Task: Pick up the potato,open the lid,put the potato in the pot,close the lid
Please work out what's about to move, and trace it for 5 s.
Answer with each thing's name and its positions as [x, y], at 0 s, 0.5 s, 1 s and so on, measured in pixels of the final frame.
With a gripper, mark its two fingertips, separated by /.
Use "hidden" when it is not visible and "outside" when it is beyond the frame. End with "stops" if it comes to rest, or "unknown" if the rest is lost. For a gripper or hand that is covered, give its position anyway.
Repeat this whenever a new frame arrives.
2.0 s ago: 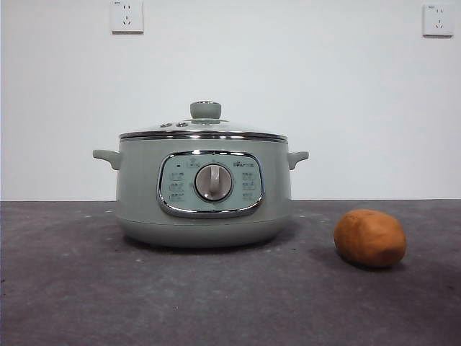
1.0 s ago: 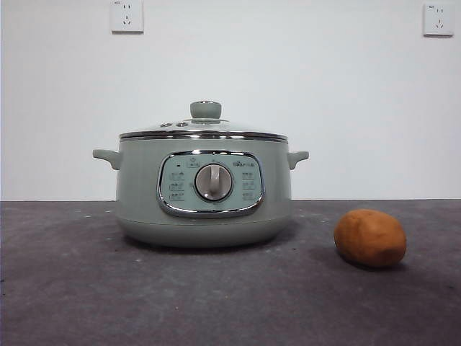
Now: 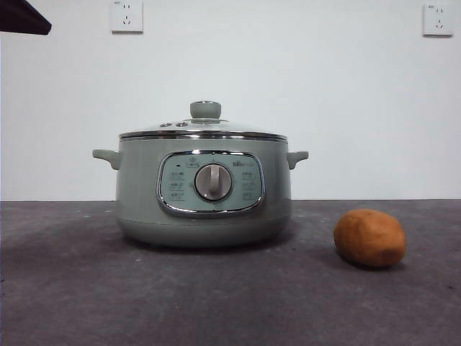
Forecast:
orange-brown potato: [370, 238] [370, 238] [370, 238] [374, 237] [406, 206] [446, 82] [454, 52] [448, 50] [449, 50] [419, 48] [332, 41]
glass pot lid with green knob: [203, 126] [203, 126] [203, 126] [203, 126] [203, 126] [203, 126] [203, 126] [203, 126] [203, 126] [192, 113] [159, 74]
left gripper: [48, 33]/[51, 26] [49, 30]/[53, 22] [46, 39]/[50, 32] [52, 56]/[56, 49] [82, 69]/[90, 60] [151, 66]/[179, 52] [188, 100]/[234, 85] [189, 115]/[235, 108] [192, 116]/[225, 114] [183, 100]/[210, 100] [151, 56]/[178, 56]
right gripper: outside [368, 116]/[437, 141] [331, 211]/[418, 222] [337, 242]/[419, 247] [382, 215]/[435, 204] [434, 89]/[460, 76] [447, 55]/[460, 49] [434, 53]/[460, 48] [434, 53]/[460, 48] [402, 50]/[435, 47] [305, 39]/[361, 45]

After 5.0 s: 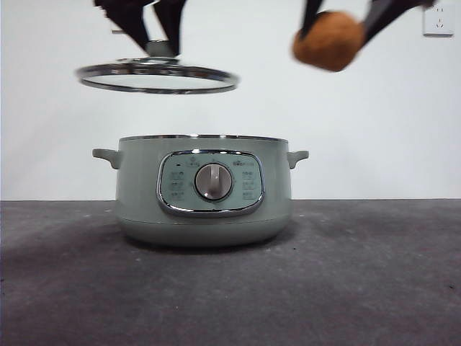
orange-brown potato: [328, 41] [209, 130] hidden hidden hidden hidden hidden hidden hidden hidden hidden
glass pot lid with green knob: [158, 73] [83, 79] [72, 77] [80, 77] [120, 80] [170, 77] [188, 103] [198, 111] [202, 121] [206, 125] [205, 125]
left gripper: [150, 54]/[177, 55] [78, 61]/[104, 64] [64, 61]/[93, 63] [72, 61]/[100, 62] [113, 62]/[142, 62] [159, 57]/[188, 57] [177, 81]/[208, 79] [187, 93]/[216, 92] [192, 108]/[221, 106] [196, 113]/[225, 111] [195, 115]/[222, 113]
right gripper: [301, 39]/[358, 45] [187, 134]/[230, 136] [178, 170]/[225, 175] [162, 138]/[228, 146] outside outside outside outside outside outside outside

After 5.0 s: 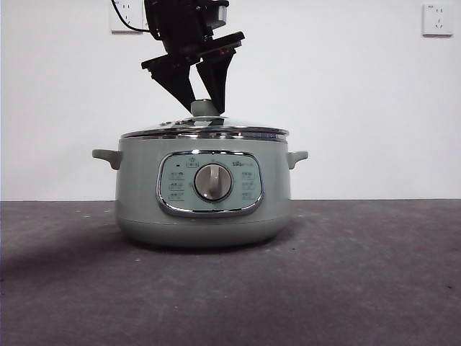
left gripper: [194, 115]/[222, 113] [186, 115]/[219, 115] [175, 112]/[218, 111] outside outside outside outside outside outside outside outside

